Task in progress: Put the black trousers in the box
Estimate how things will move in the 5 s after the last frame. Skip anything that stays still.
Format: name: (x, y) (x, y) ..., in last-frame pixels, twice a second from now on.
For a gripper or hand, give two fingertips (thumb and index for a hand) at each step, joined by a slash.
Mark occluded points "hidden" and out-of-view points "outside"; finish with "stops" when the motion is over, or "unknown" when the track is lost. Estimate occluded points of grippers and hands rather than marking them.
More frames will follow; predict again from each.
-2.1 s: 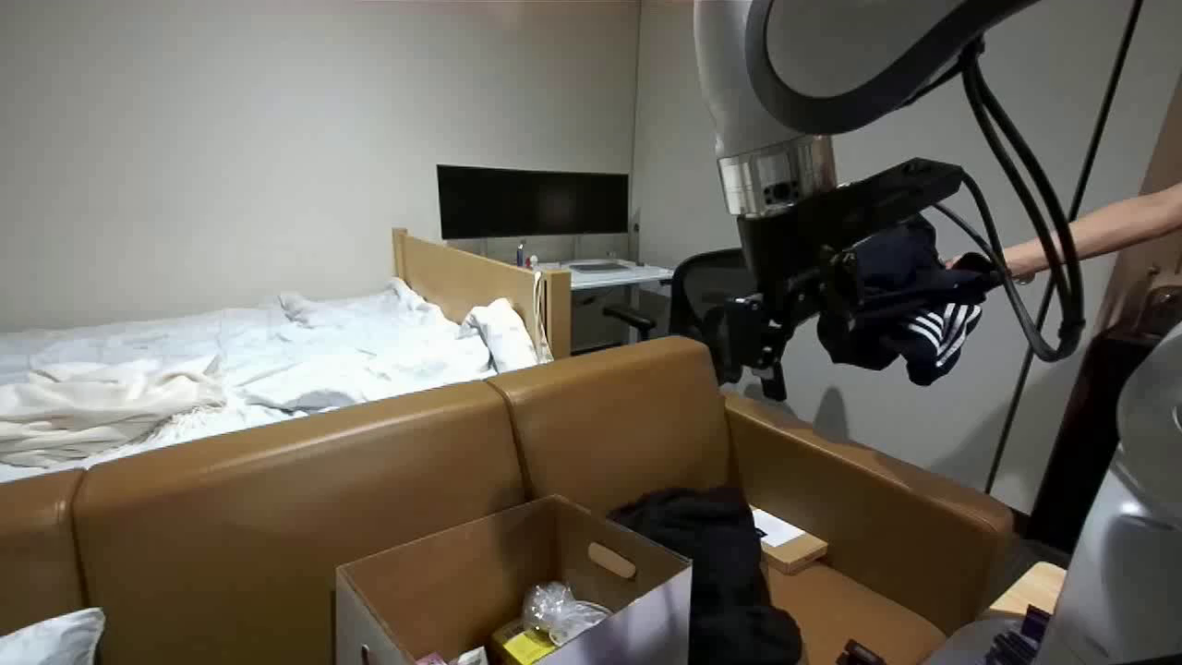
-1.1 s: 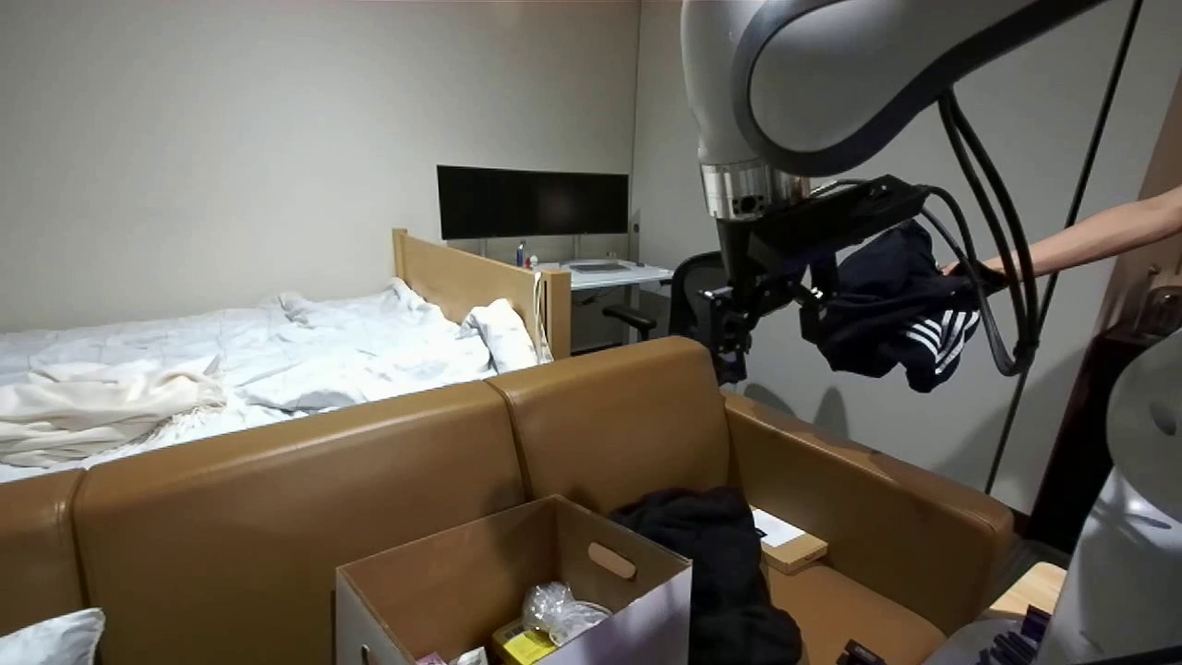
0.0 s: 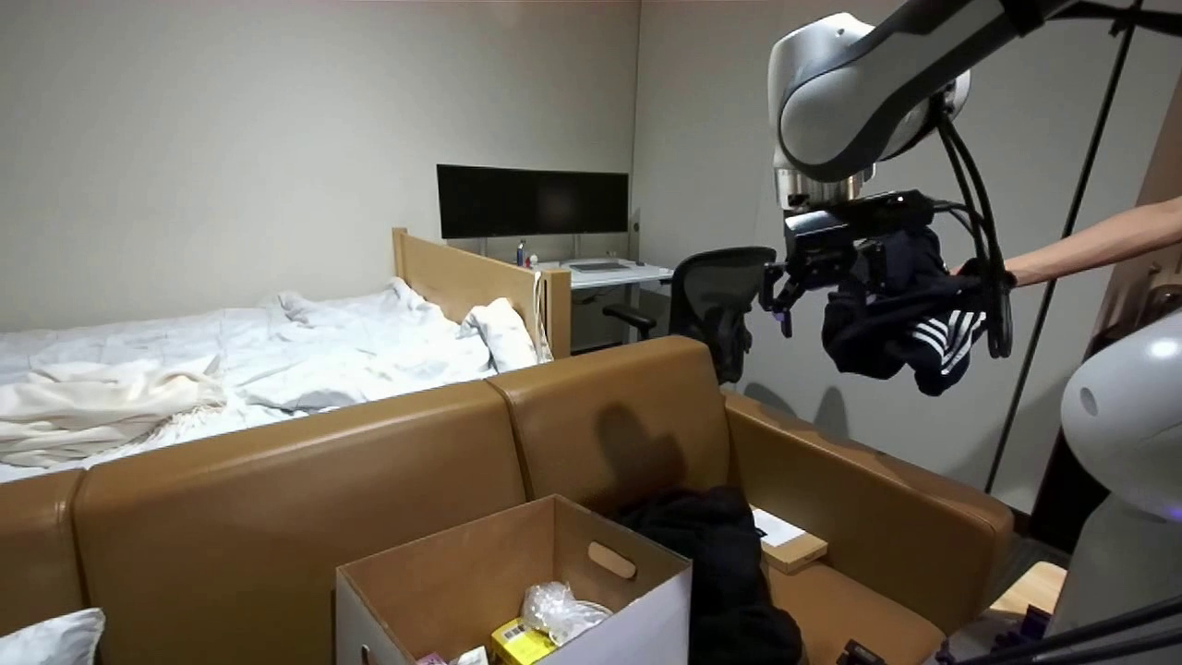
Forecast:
black trousers with white stripes: (905, 310) (896, 301) (887, 292) (883, 283) (877, 291) (867, 314) (856, 337) (844, 393) (816, 420) (775, 418) (709, 468)
human hand: (949, 270)/(931, 286) (942, 258)/(922, 274) (935, 247)/(914, 262) (935, 237)/(913, 252) (934, 233)/(919, 250) (930, 235)/(928, 255) (926, 236)/(937, 260) outside outside outside outside
gripper: (857, 322)/(790, 335) (909, 285)/(841, 291) (948, 236)/(879, 240) (934, 214)/(869, 221) (893, 245)/(841, 253) (869, 258)/(846, 262) (849, 259)/(847, 259) (846, 232)/(844, 233) (866, 136)/(864, 137) (779, 116)/(777, 117) (661, 180)/(659, 182)

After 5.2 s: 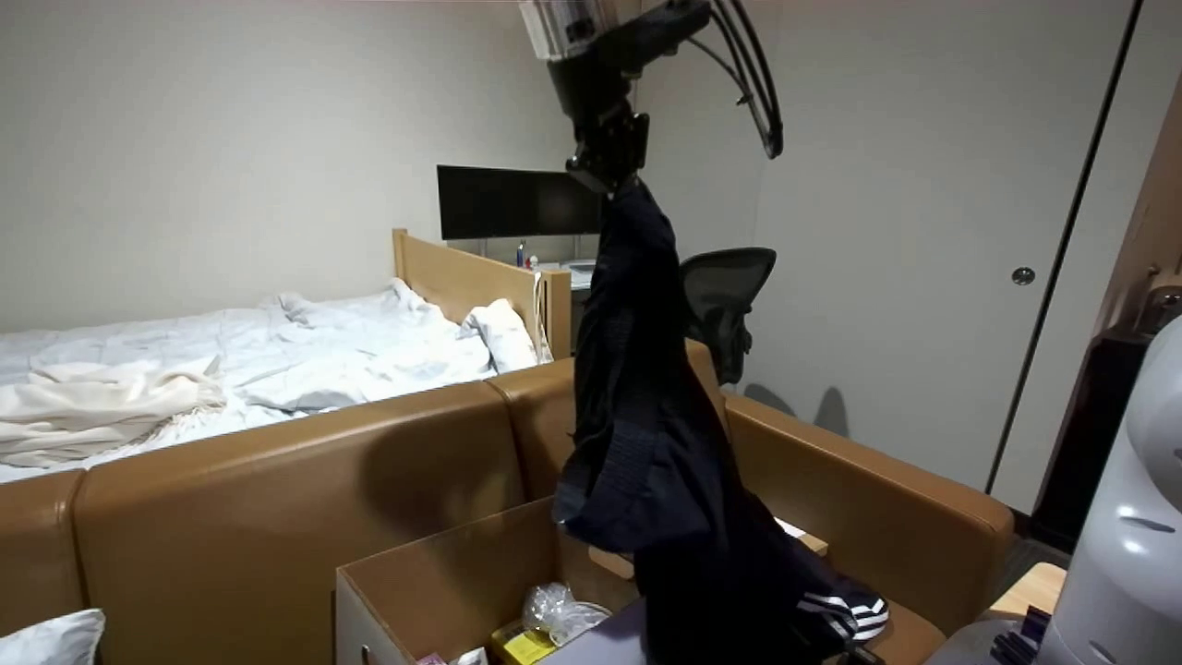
black trousers with white stripes: (682, 490) (668, 534) (654, 578) (666, 586) (679, 593) (687, 598) (687, 598) (687, 598) (688, 598) (692, 595) (696, 577)
human hand: outside outside outside outside outside outside outside outside (883, 574)/(838, 545) (898, 559)/(872, 537) (882, 462)/(861, 444)
gripper: (633, 212)/(631, 214) (573, 312)/(572, 314) (541, 429)/(540, 430) (567, 456)/(565, 457) (604, 546)/(603, 548) (621, 595)/(620, 597) (613, 572)/(612, 574) (608, 535)/(597, 554) (609, 471)/(582, 509) (655, 408)/(620, 444) (700, 416)/(662, 449)

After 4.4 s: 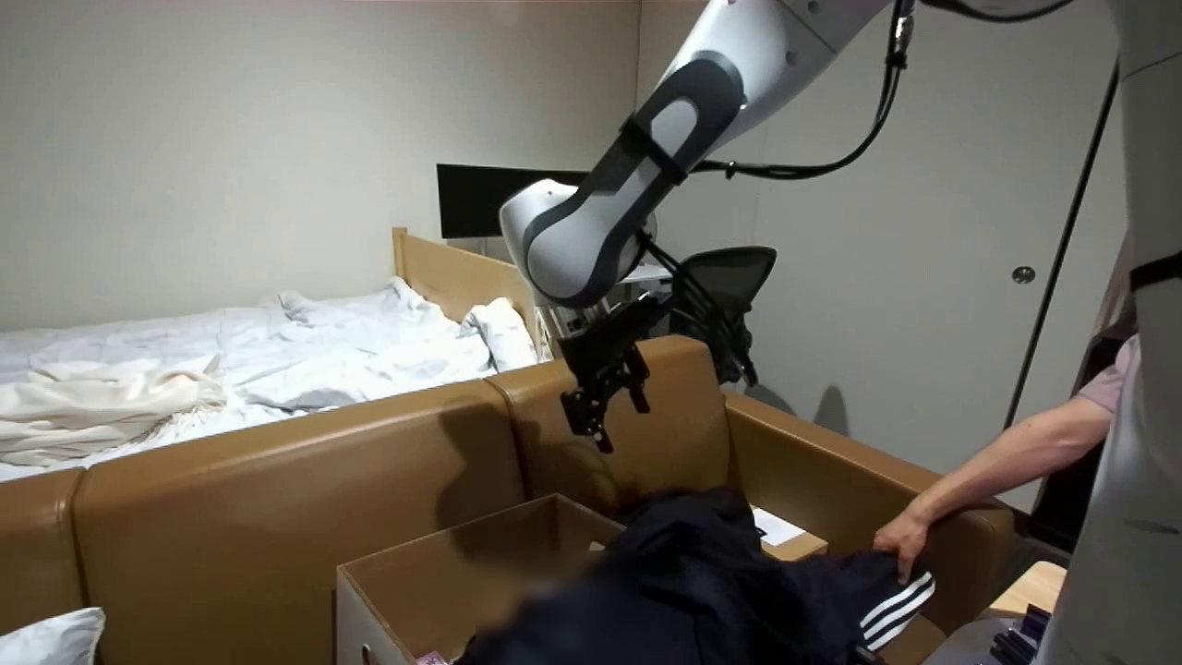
black trousers with white stripes: (691, 598) (695, 581) (700, 563) (703, 549) (697, 556) (685, 570) (676, 580) (676, 580) (676, 580) (678, 578) (688, 567)
human hand: (901, 578)/(874, 556) (885, 481)/(863, 463) (870, 384)/(853, 370) (854, 309)/(842, 298) (835, 340)/(827, 328) (811, 421)/(796, 403) (805, 448)/(787, 421) (799, 449)/(778, 411) (792, 445)/(775, 411) (787, 434)/(774, 414) outside
gripper: (643, 413)/(609, 449) (695, 413)/(657, 446) (716, 423)/(676, 454) (756, 420)/(709, 442) (792, 420)/(740, 436) (810, 448)/(755, 458) (797, 490)/(742, 498) (790, 481)/(737, 487) (773, 485)/(746, 488) (754, 480)/(747, 481) (743, 413)/(736, 415)

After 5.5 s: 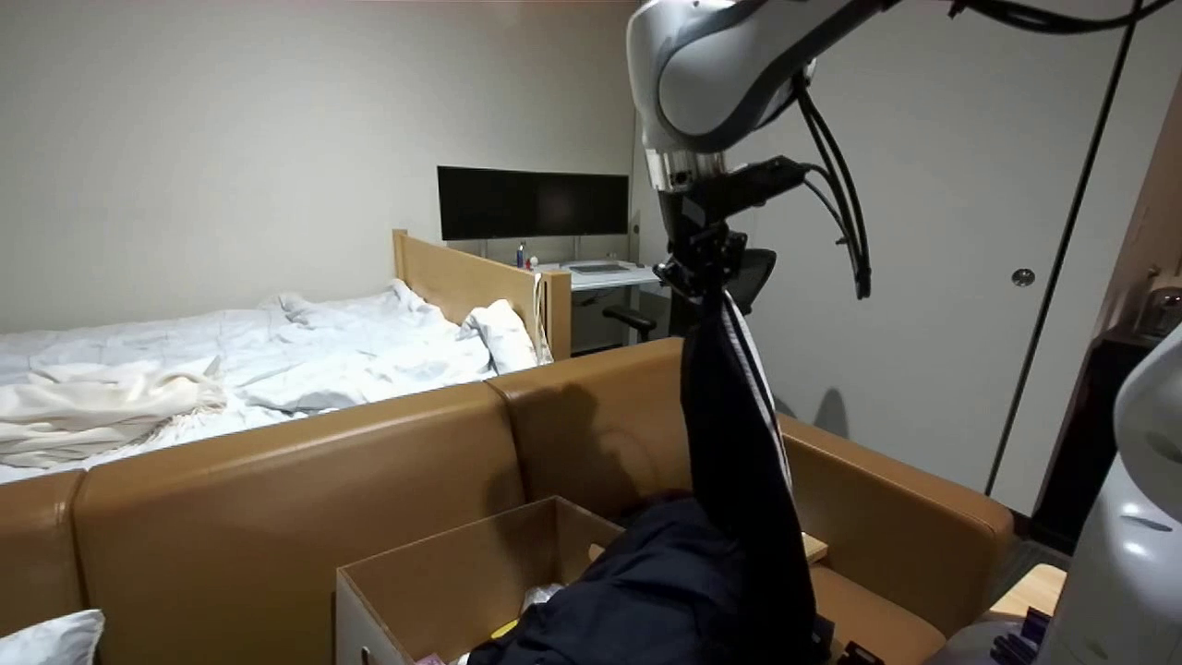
black trousers with white stripes: (693, 539) (651, 522) (635, 541) (648, 586) (665, 605) (665, 607) (665, 606) (665, 606) (666, 605) (670, 601) (676, 595)
human hand: outside outside outside outside outside outside outside (898, 583)/(888, 570) (826, 610)/(821, 584) (850, 582)/(840, 558) (868, 542)/(856, 522)
gripper: (713, 309)/(706, 313) (582, 247)/(575, 252) (495, 310)/(488, 316) (548, 451)/(543, 457) (641, 558)/(637, 563) (636, 566)/(632, 572) (575, 576)/(572, 583) (553, 594)/(550, 600) (550, 577)/(546, 584) (551, 576)/(547, 582) (553, 568)/(539, 590)

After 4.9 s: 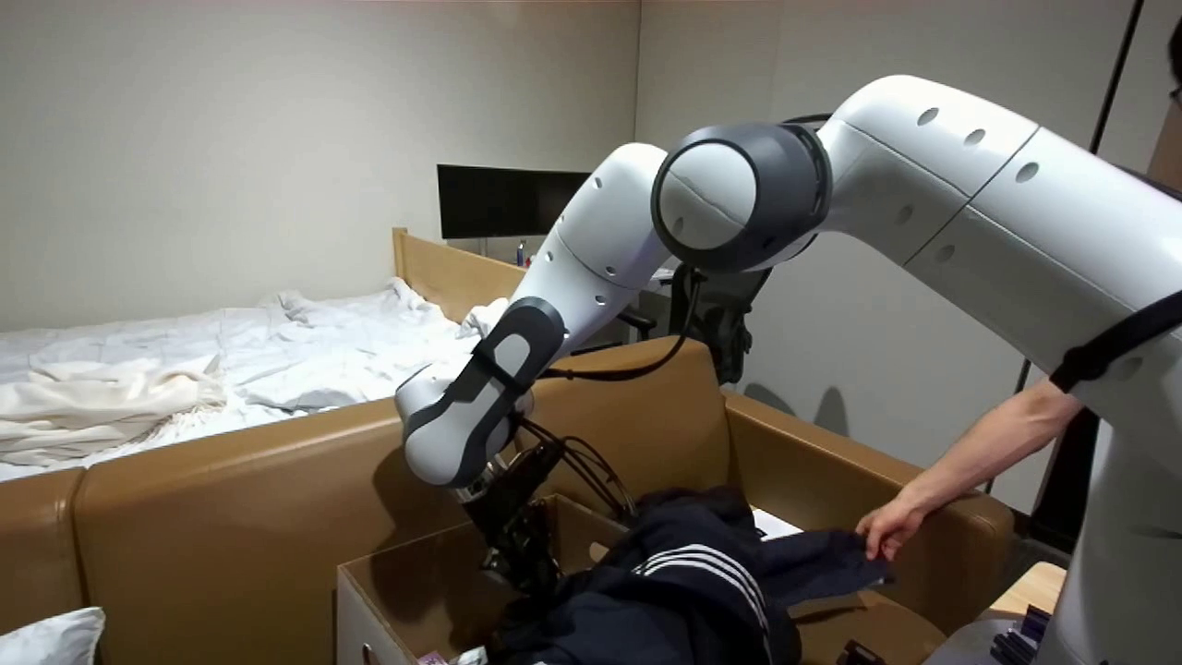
black trousers with white stripes: (674, 598) (686, 574) (698, 549) (696, 549) (685, 562) (674, 579) (665, 594) (666, 589) stops
human hand: (870, 558)/(857, 536) (857, 439)/(853, 429) (844, 320)/(850, 323) (830, 320)/(837, 324) (787, 355)/(789, 358) (784, 409)/(778, 403) (779, 454)/(768, 440) (761, 435)/(762, 431) (743, 417)/(757, 422) (748, 432)/(752, 422) (750, 434)/(753, 443)
gripper: (553, 571)/(541, 590) (541, 510)/(514, 548) (529, 415)/(497, 456) (602, 375)/(562, 408) (700, 374)/(656, 400) (752, 378)/(701, 395) (748, 395)/(696, 405) (738, 400)/(687, 408) (738, 404)/(686, 412) (742, 417)/(690, 426) (742, 439)/(689, 446)

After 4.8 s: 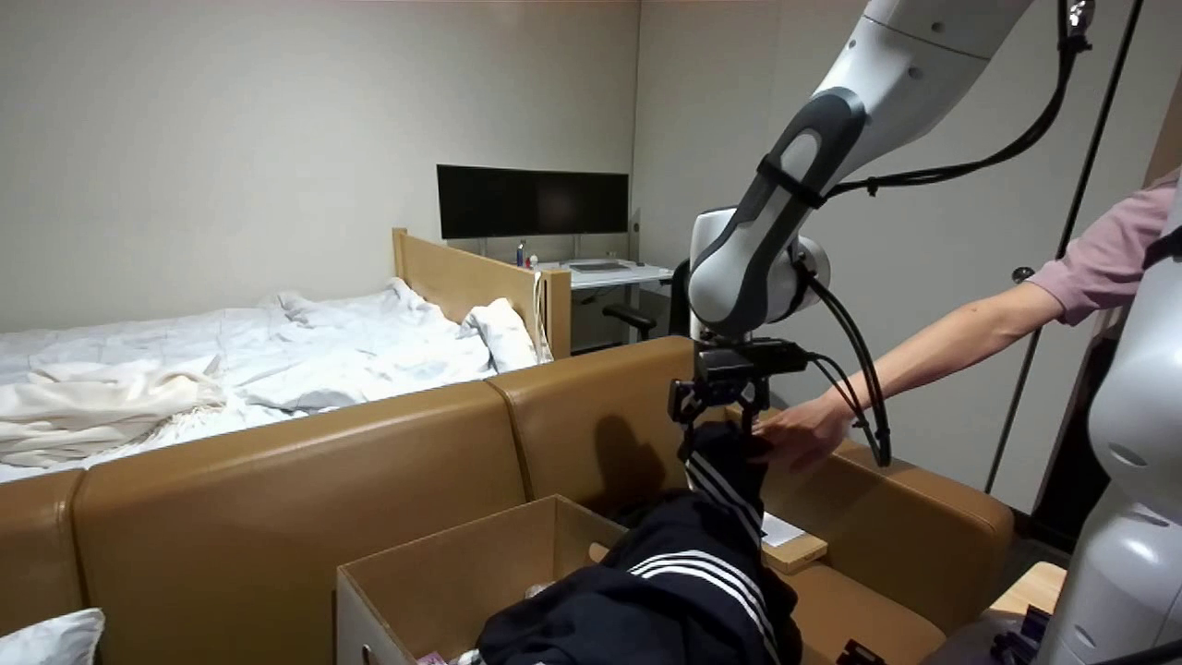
black trousers with white stripes: (667, 580) (667, 580) (667, 578) (665, 569) (658, 551) (644, 555) (645, 578) (648, 589) stops
human hand: (752, 432)/(752, 454) (748, 437)/(755, 427) (752, 431)/(764, 424) (891, 466)/(887, 457) outside outside outside outside outside outside outside
gripper: (744, 434)/(691, 442) (732, 441)/(691, 446) (714, 439)/(700, 441) (689, 397)/(686, 398) (609, 307)/(606, 309) (510, 347)/(506, 349) (502, 454)/(499, 456) (533, 500)/(530, 502) (539, 517)/(536, 519) (543, 522)/(525, 537) (526, 461)/(487, 491)

